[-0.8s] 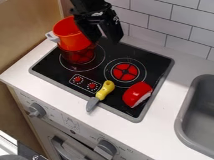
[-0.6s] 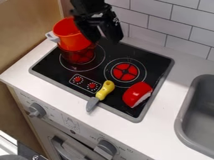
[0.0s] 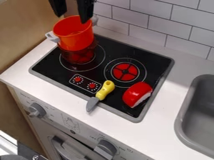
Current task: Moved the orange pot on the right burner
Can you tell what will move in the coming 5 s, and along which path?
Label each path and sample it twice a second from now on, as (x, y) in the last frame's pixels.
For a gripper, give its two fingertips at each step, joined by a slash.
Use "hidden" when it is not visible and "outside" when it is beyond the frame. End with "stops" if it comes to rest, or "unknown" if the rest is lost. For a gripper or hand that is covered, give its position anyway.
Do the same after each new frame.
orange pot: (74, 34) (74, 34) (74, 34) (74, 34) (77, 36) (79, 34) (82, 30) (100, 34) (123, 45) (123, 50) (122, 56)
black robot gripper: (59, 16)/(84, 23) (66, 20)/(89, 28) (77, 32)/(101, 41) (77, 38)/(98, 49) (85, 40)/(95, 47) (92, 39)/(97, 45) (98, 37)/(103, 42) (118, 41)/(123, 46) (141, 53)/(146, 59) (139, 59)/(144, 64) (137, 63)/(143, 68)

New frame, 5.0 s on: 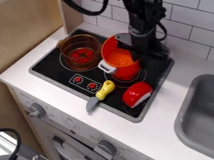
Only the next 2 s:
orange pot: (122, 56) (123, 60) (124, 62) stops
black robot gripper: (137, 63)/(143, 68) (130, 65)/(145, 70) (122, 63)/(145, 69) (102, 56)/(128, 63) (87, 51)/(112, 57)

